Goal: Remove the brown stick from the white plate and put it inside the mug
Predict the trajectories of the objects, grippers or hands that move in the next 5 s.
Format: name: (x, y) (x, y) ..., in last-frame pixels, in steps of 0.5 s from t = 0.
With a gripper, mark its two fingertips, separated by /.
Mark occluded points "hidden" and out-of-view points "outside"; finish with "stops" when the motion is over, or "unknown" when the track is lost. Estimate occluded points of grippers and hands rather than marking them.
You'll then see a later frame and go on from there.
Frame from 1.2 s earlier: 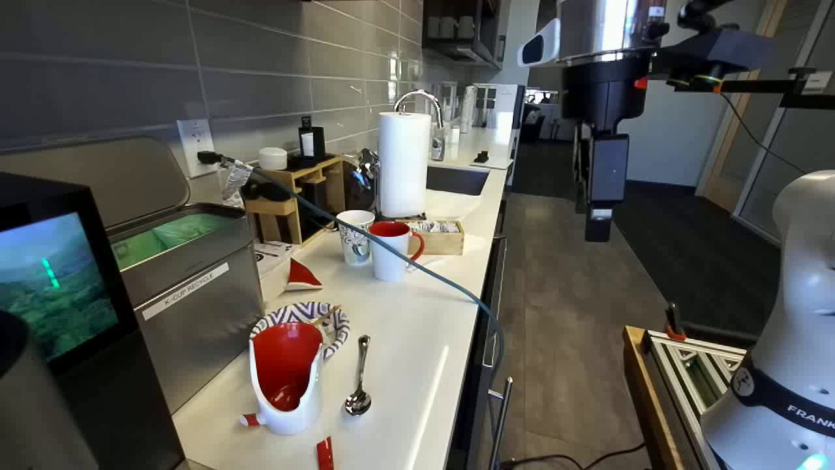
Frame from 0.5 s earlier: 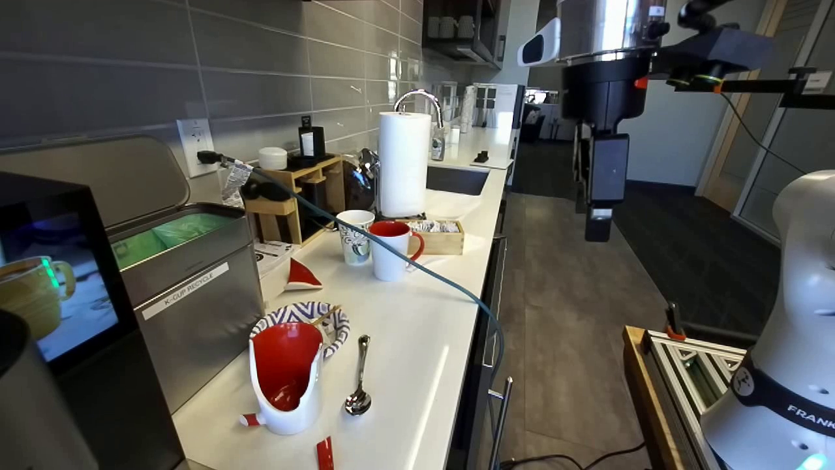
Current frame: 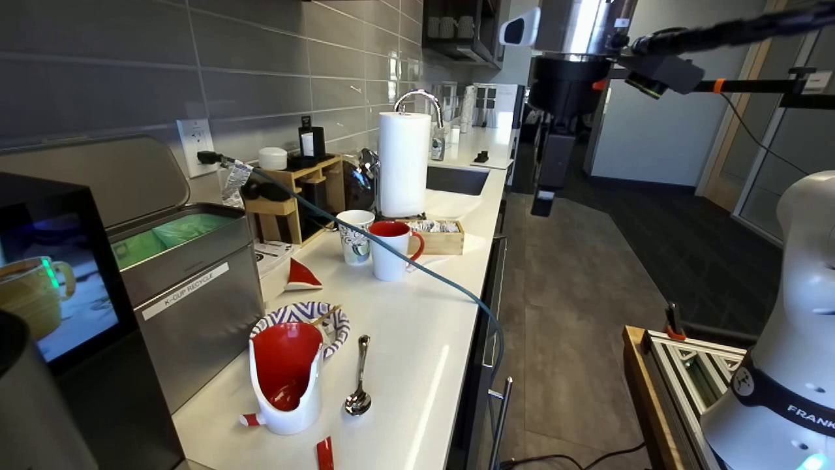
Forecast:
gripper: (537, 185)/(539, 213) (455, 139)/(454, 171) (369, 88)/(362, 121) (369, 87)/(362, 120) (338, 142)/(347, 182) (340, 206)/(374, 242) (331, 241)/(376, 267) (317, 253)/(363, 279) (326, 284)/(369, 307) (312, 297)/(348, 318) (312, 306)/(336, 321)

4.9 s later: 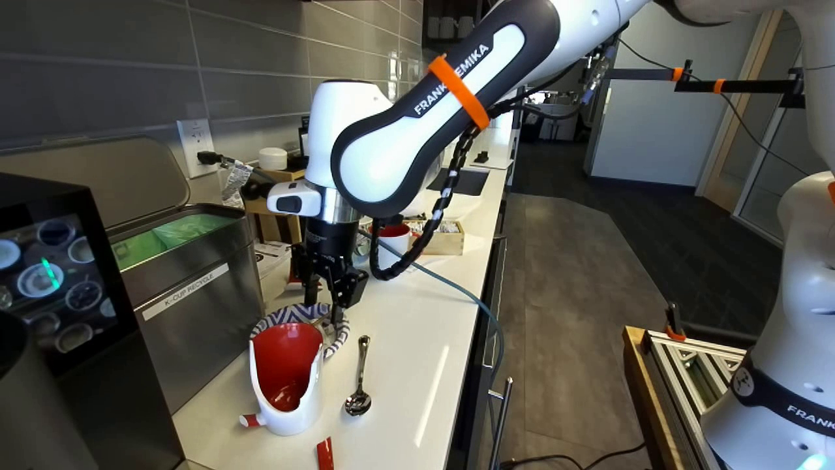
brown wooden stick: (309, 329) (309, 329) (306, 330) (315, 292) (366, 222) (406, 178) (413, 186) (403, 206) (400, 219) (399, 230) (398, 236)
gripper: (312, 304)/(337, 319) (313, 311)/(331, 322) (322, 315)/(324, 316) (335, 280)/(337, 281) (394, 198)/(395, 199) (429, 152)/(431, 153) (432, 154)/(434, 155) (416, 173)/(418, 174) (401, 176)/(411, 181) (395, 173)/(423, 189) (438, 175)/(471, 198)

